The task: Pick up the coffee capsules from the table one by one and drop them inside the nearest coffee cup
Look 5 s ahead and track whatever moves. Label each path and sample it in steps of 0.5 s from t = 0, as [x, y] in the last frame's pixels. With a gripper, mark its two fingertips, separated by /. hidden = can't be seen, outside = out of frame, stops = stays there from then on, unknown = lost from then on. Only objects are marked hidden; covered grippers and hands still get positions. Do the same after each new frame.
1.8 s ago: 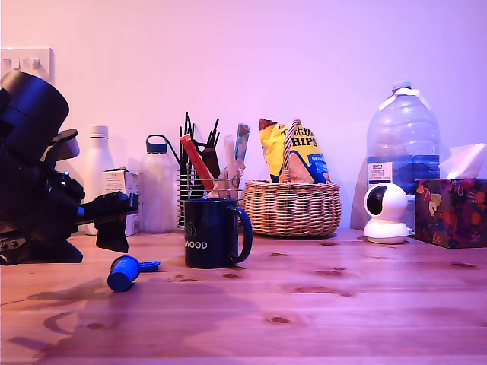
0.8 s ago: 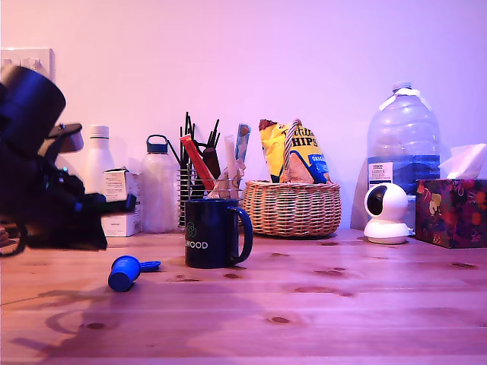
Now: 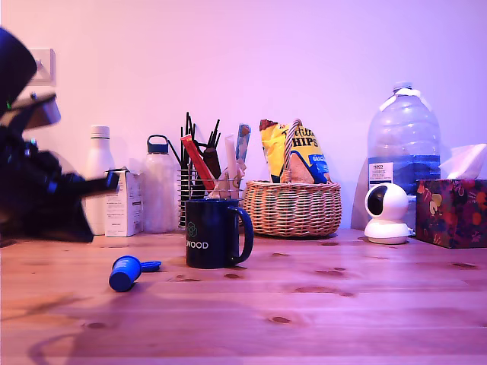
gripper: [92, 242]/[92, 242] [118, 254]/[118, 254] [126, 261]/[132, 259] [98, 262]/[143, 253] [86, 254]/[138, 245] [93, 266]/[142, 256] [95, 285]/[143, 275] [109, 285]/[156, 275] [108, 288]/[153, 278] [114, 281]/[131, 279] [112, 281]/[128, 279]

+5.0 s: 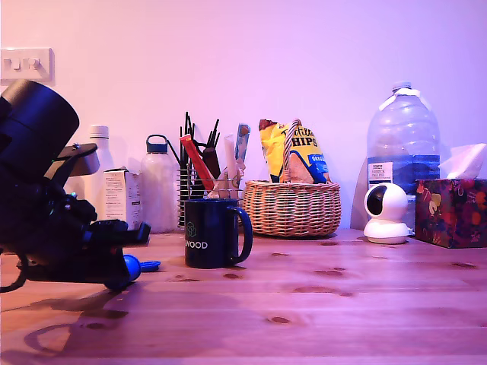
blue coffee capsule: [123, 272] [127, 215] [142, 175] [173, 161] [204, 148] [212, 172] [205, 185] [205, 185] hidden hidden hidden
gripper: [112, 281]/[128, 279] [113, 208]/[129, 207] [130, 173]/[145, 170] [171, 126]/[185, 122] [195, 152]/[207, 150] [201, 174]/[213, 173] [196, 188]/[208, 187] [196, 187]/[209, 186] [186, 190]/[213, 188] [182, 90]/[186, 89] [140, 54]/[140, 54]

